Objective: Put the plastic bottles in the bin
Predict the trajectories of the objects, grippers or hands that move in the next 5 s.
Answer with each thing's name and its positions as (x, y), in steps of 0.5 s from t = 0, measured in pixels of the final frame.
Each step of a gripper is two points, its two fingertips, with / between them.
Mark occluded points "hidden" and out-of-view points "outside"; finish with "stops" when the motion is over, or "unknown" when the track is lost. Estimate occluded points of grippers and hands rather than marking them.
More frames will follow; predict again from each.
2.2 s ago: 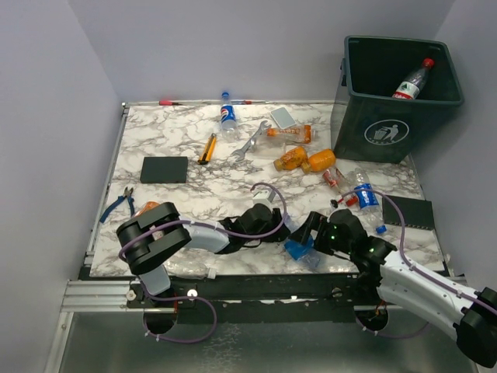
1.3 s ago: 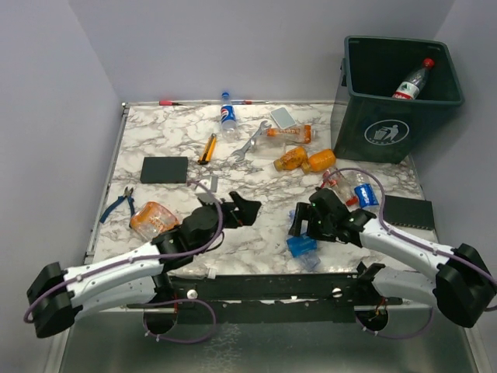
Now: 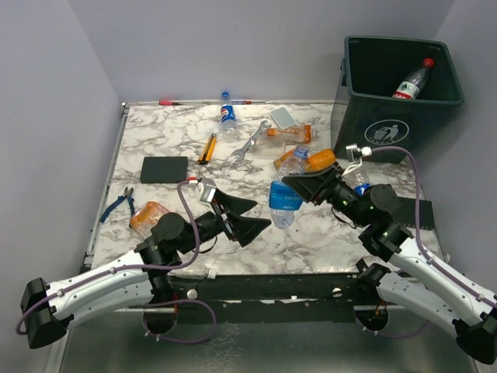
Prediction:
clear bottle with blue label: (287, 188) (283, 185) (283, 181) (268, 180) (266, 181) (265, 183) (264, 183) (331, 109) (377, 56) hidden hidden
robot's left gripper: (257, 202)/(270, 220) (274, 200)/(285, 220) (280, 205)/(285, 212) (265, 202)/(269, 210) (254, 200)/(260, 209) (252, 199)/(258, 208) (248, 195)/(261, 213) (202, 177)/(231, 196) (183, 186)/(213, 199) stops
robot's right gripper: (284, 177)/(287, 175) (281, 176)/(281, 172) (279, 179)/(281, 171) (301, 172)/(311, 159) (284, 141)/(302, 132) (276, 155)/(290, 150) (276, 155)/(281, 153) (348, 88)/(357, 87) (420, 24)/(431, 31) (405, 45)/(412, 51) (381, 29)/(405, 46)

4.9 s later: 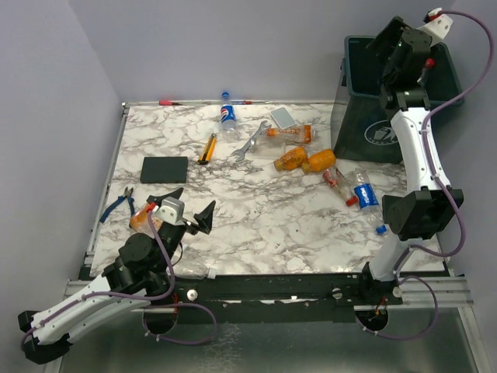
small clear bottle with red cap: (339, 186) (339, 186) (339, 186) (339, 186) (338, 186) (332, 186) (323, 186) (318, 186) (310, 187) (293, 203) (284, 206)
robot's left gripper: (184, 188)/(214, 201) (188, 189)/(218, 202) (185, 189)/(215, 200) (185, 189)/(215, 200) (191, 189)/(220, 201) (187, 188)/(217, 200) (189, 189)/(219, 201) (192, 189)/(221, 202) (193, 189)/(222, 203) (239, 185)/(256, 213) (258, 180)/(257, 206)
robot's right gripper: (380, 34)/(404, 50) (340, 55)/(364, 64) (284, 198)/(304, 201) (320, 196)/(340, 211) (341, 182)/(363, 199) (328, 176)/(350, 190) (309, 188)/(329, 200) (307, 188)/(328, 198) (306, 199)/(316, 202) (291, 216)/(295, 214) (288, 220)/(292, 219)

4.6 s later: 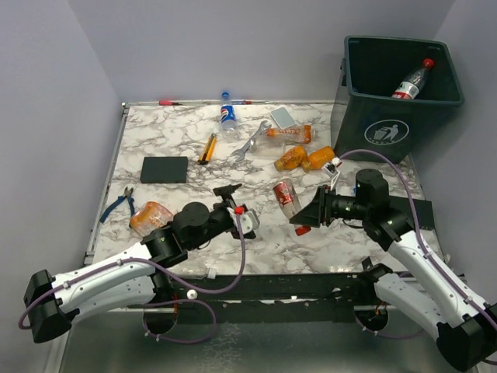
small clear bottle with red cap: (290, 205) (283, 206) (274, 203) (274, 208) (274, 215) (274, 213) (276, 211) (278, 211) (287, 188) (374, 70) (405, 53)
robot's left gripper: (243, 185)/(256, 214) (263, 179)/(261, 205) (271, 190)/(265, 207) (271, 194)/(267, 204) (267, 201)/(269, 215) (266, 214)/(272, 225) (272, 219)/(278, 228) (272, 218)/(278, 228) (258, 195)/(274, 216) (239, 185)/(261, 201) (236, 187)/(260, 204)
robot's right gripper: (291, 219)/(295, 217) (285, 219)/(290, 218) (276, 216)/(281, 215) (274, 219)/(284, 216) (291, 183)/(309, 176) (298, 174)/(315, 168) (275, 188)/(290, 181) (272, 194)/(279, 192) (289, 159)/(298, 156) (387, 34)/(404, 40) (421, 22)/(430, 32)

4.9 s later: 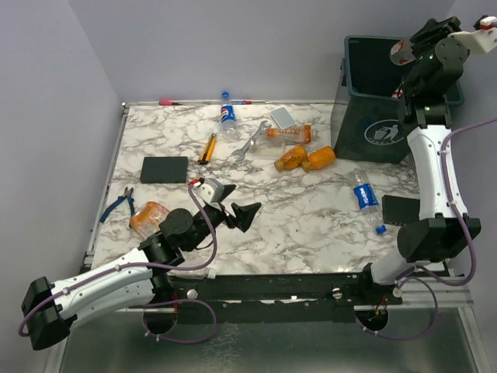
small clear bottle with red cap: (411, 48) (379, 70) (366, 83) hidden (359, 94) stops
Pepsi bottle with blue cap: (367, 200) (367, 200) (367, 200) (367, 200) hidden (364, 198) (357, 196) (349, 193) (336, 193) (324, 193) (315, 193)
robot's left gripper: (236, 185)/(260, 202) (237, 191)/(262, 209) (239, 193)/(263, 211) (231, 191)/(258, 206) (230, 191)/(256, 206) (229, 189)/(255, 204) (230, 191)/(256, 206) (234, 193)/(260, 210) (233, 193)/(259, 210) (210, 182)/(240, 192) (212, 184)/(242, 194)
robot's right gripper: (431, 21)/(440, 32) (379, 53)/(388, 60) (358, 51)/(379, 62) (344, 97)/(362, 98) (330, 185)/(350, 201) (361, 190)/(377, 212) (354, 185)/(370, 205) (342, 187)/(357, 206) (301, 201)/(320, 216) (313, 205)/(337, 218) (311, 191)/(335, 202)

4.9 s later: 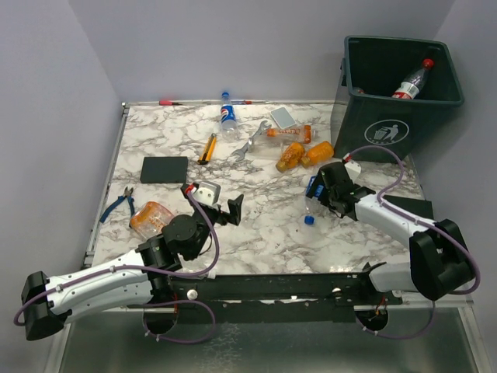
Pepsi bottle with blue cap: (315, 193) (315, 194) (316, 195) (305, 189) (294, 180) (288, 178) (282, 170) (282, 166) (279, 190) (285, 213) (286, 218)
robot's left gripper: (212, 184)/(242, 194) (214, 184)/(243, 195) (218, 186)/(247, 198) (232, 192)/(258, 208) (264, 208)/(282, 229) (272, 209)/(285, 222) (273, 208)/(279, 214) (256, 194)/(262, 202) (245, 192)/(248, 201) (251, 198)/(248, 204) (253, 200)/(248, 204)
robot's right gripper: (312, 193)/(336, 204) (310, 182)/(333, 193) (309, 187)/(329, 196) (298, 194)/(306, 198) (288, 173)/(292, 175) (281, 176)/(284, 176) (276, 174)/(287, 172) (298, 172)/(313, 161) (309, 168)/(329, 154) (277, 189)/(297, 171) (270, 215)/(280, 196)

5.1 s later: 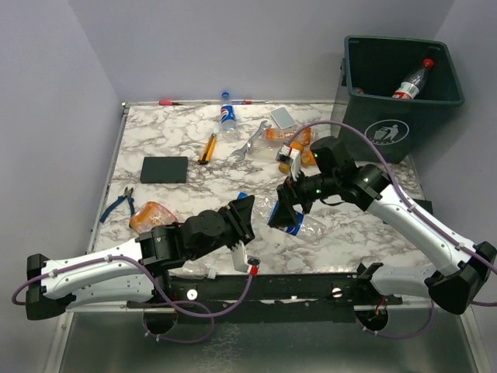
Pepsi bottle with blue cap: (285, 218) (283, 218) (302, 187) (304, 164) (301, 161) (297, 165) (296, 170) (291, 177) (298, 176) (372, 111) (412, 56)
robot's left gripper: (252, 199)/(248, 204) (252, 199)/(247, 203) (250, 185)/(243, 206) (262, 177)/(284, 210) (284, 174)/(303, 199) (296, 181)/(308, 195) (294, 189)/(303, 201) (287, 195)/(295, 207) (273, 187)/(293, 212) (209, 175)/(239, 191) (201, 188)/(230, 201)
robot's right gripper: (270, 224)/(280, 206) (267, 226)/(273, 216) (274, 197)/(280, 190) (290, 161)/(295, 156) (289, 159)/(291, 152) (287, 163)/(288, 156) (293, 158)/(302, 140) (288, 143)/(305, 131) (300, 138)/(308, 134) (395, 74)/(410, 78) (452, 18)/(465, 28)

